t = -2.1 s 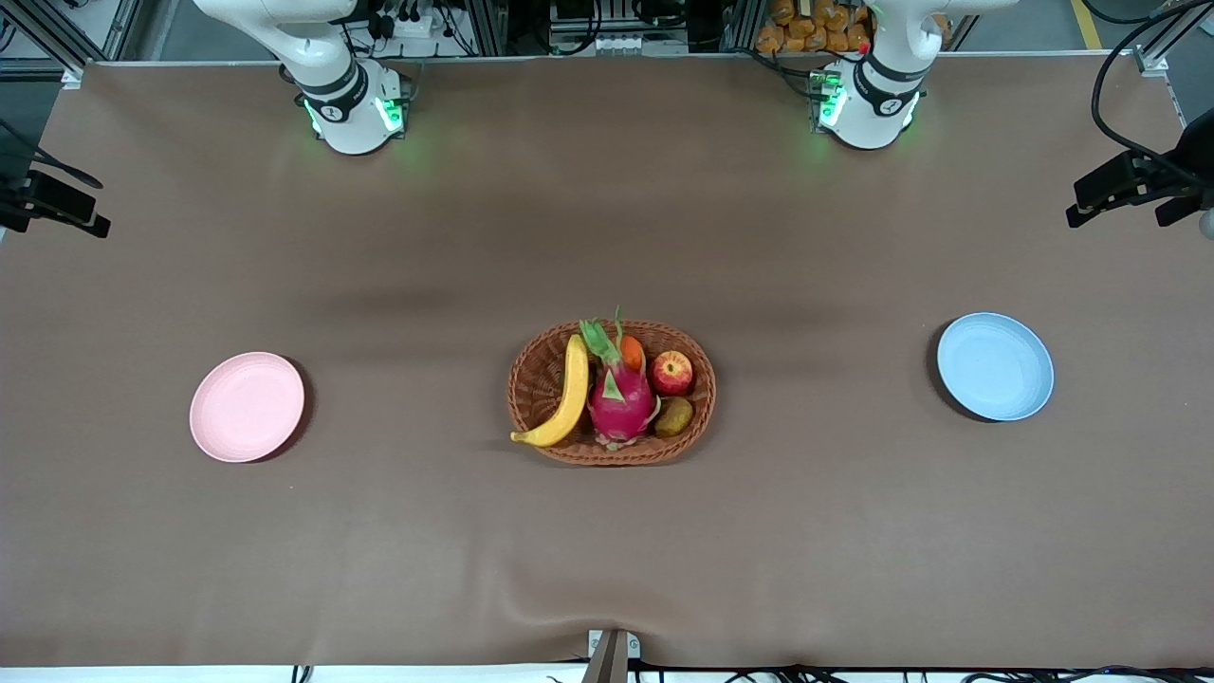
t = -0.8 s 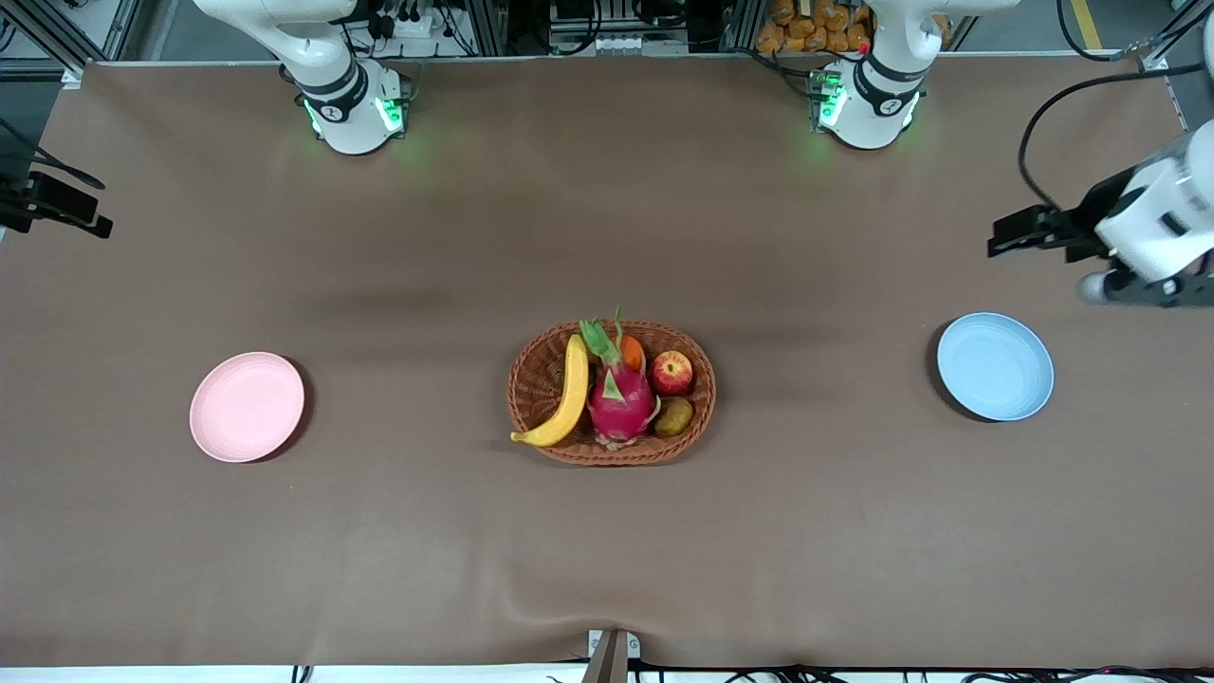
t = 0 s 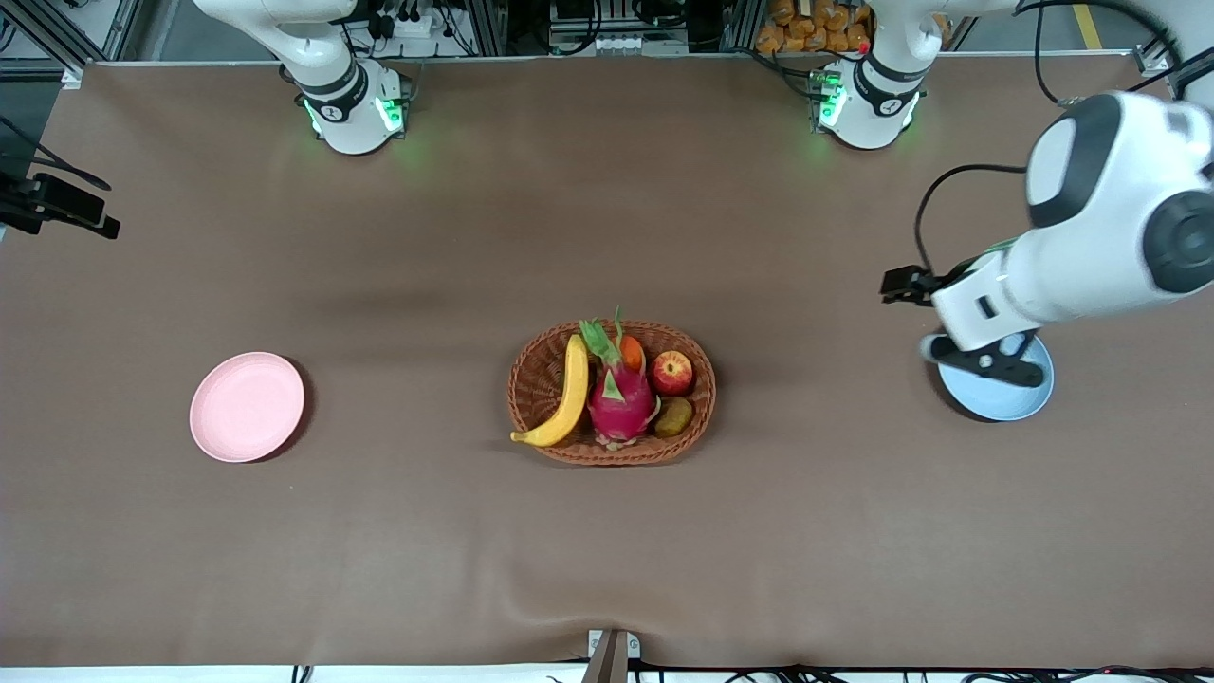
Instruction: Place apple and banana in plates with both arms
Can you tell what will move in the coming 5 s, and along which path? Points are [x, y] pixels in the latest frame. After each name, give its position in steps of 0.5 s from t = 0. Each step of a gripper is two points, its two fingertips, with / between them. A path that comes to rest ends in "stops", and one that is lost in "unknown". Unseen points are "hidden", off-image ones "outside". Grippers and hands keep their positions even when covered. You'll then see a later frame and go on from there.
red apple: [671, 372] [671, 372] [671, 372] [671, 372] [671, 372] [671, 372] [671, 372] [671, 372] [682, 355] [739, 343] [838, 349]
robot's left gripper: [888, 297]/[952, 316] [800, 306]/[856, 334] [749, 325]/[799, 358] [702, 340]/[747, 374] [662, 344]/[702, 378] [655, 346]/[693, 381] [655, 355]/[692, 390] [654, 358]/[683, 386] [665, 348]/[695, 376] [712, 330]/[749, 355] [823, 349]/[865, 365]
robot's right gripper: [43, 227]/[115, 231] [45, 227]/[116, 231] [46, 228]/[117, 232] [47, 228]/[118, 232] [48, 228]/[119, 232] [94, 256]/[160, 256] [191, 315]/[254, 314] [288, 375]/[345, 372] [311, 385]/[367, 384] [412, 408]/[467, 411] [511, 386]/[564, 385]

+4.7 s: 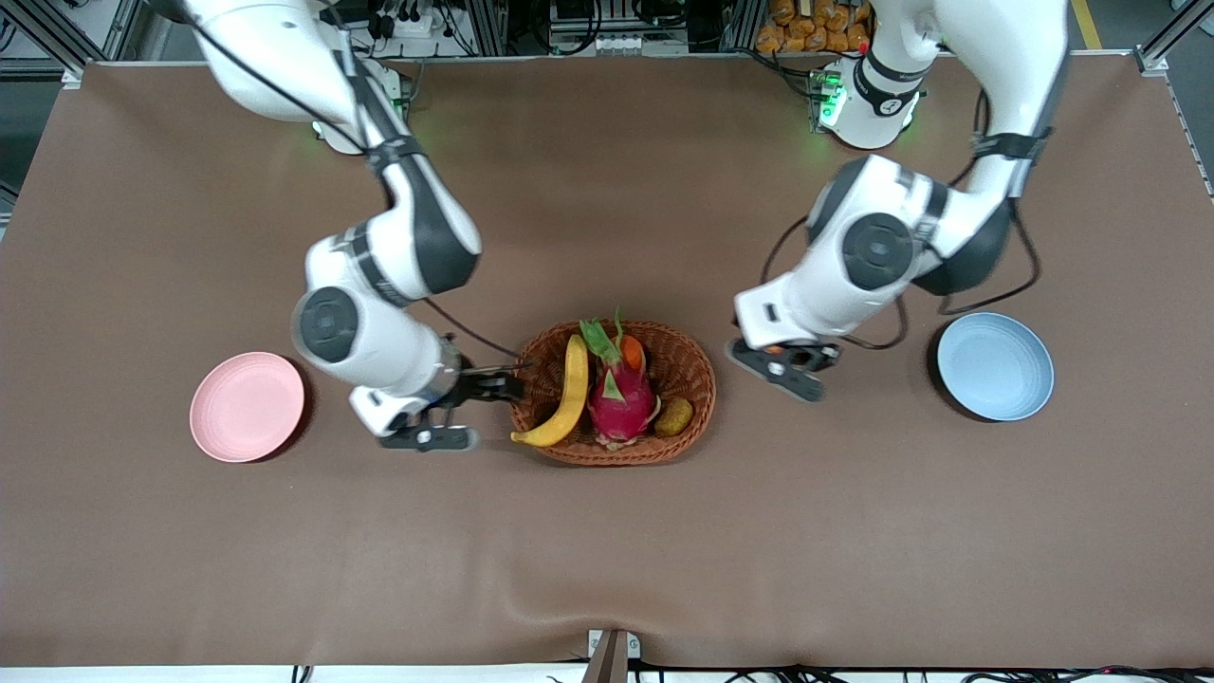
yellow banana: [561, 397] [561, 397] [561, 397] [561, 397] [554, 404] [495, 423] [364, 420] [255, 397] [250, 396] [253, 406] [254, 412]
red apple: [770, 343] [876, 350] [970, 331] [1013, 342] [1014, 353] [1003, 353] stops
robot's left gripper: [747, 337]/[787, 360] [861, 344]/[904, 358] [952, 325]/[992, 336] [997, 337]/[1036, 347] [1000, 347]/[1037, 361] [991, 349]/[1026, 362] [989, 349]/[1035, 366] [1008, 358]/[1057, 379] [1024, 374]/[1078, 398] [1022, 372]/[1079, 398] [1001, 332]/[1064, 358]
robot's right gripper: [460, 400]/[515, 399] [527, 388]/[580, 385] [543, 392]/[594, 385] [547, 393]/[589, 387] [557, 395]/[578, 392] [504, 418]/[527, 417] [366, 415]/[390, 417] [248, 387]/[269, 387] [257, 390]/[277, 389] [244, 396]/[270, 394] [233, 387]/[283, 382]

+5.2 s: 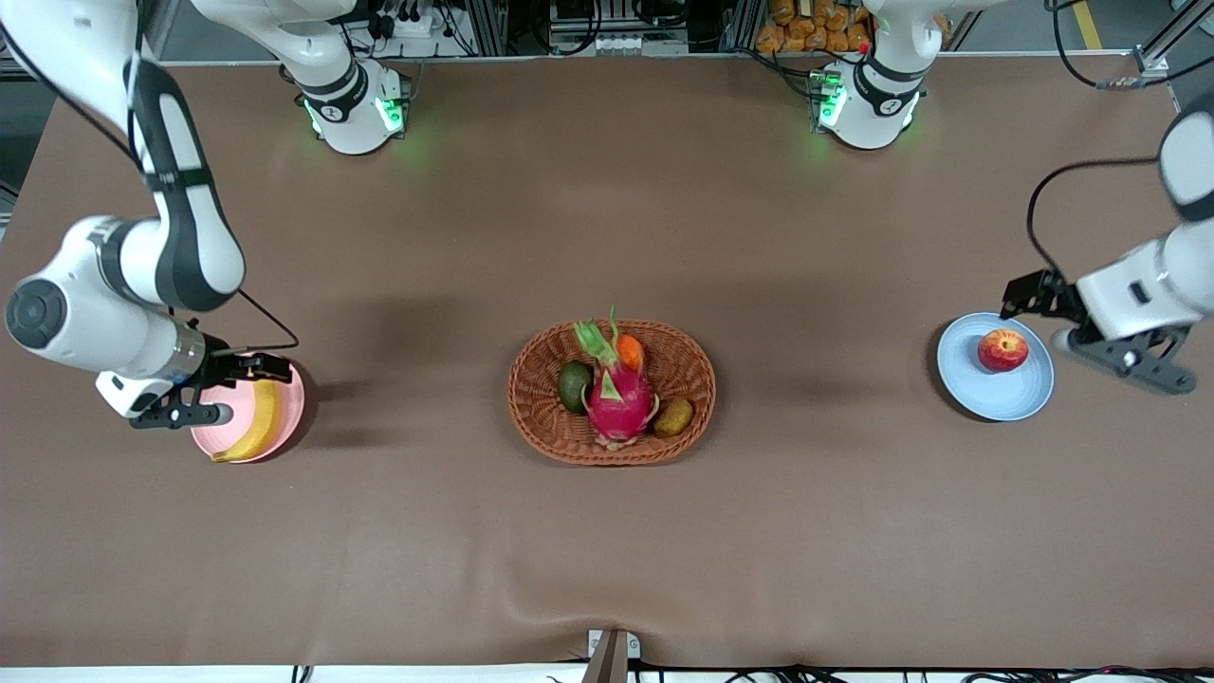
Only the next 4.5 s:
robot's left gripper: [1008, 313]/[1075, 341] [1057, 290]/[1135, 306] [1108, 176]/[1193, 185] [1118, 180]/[1202, 184] [1087, 184]/[1172, 186] [1077, 193]/[1160, 193] stops
robot's right gripper: [233, 380]/[286, 376] [152, 331]/[209, 329] [94, 286]/[158, 285] [61, 221]/[134, 222] stops

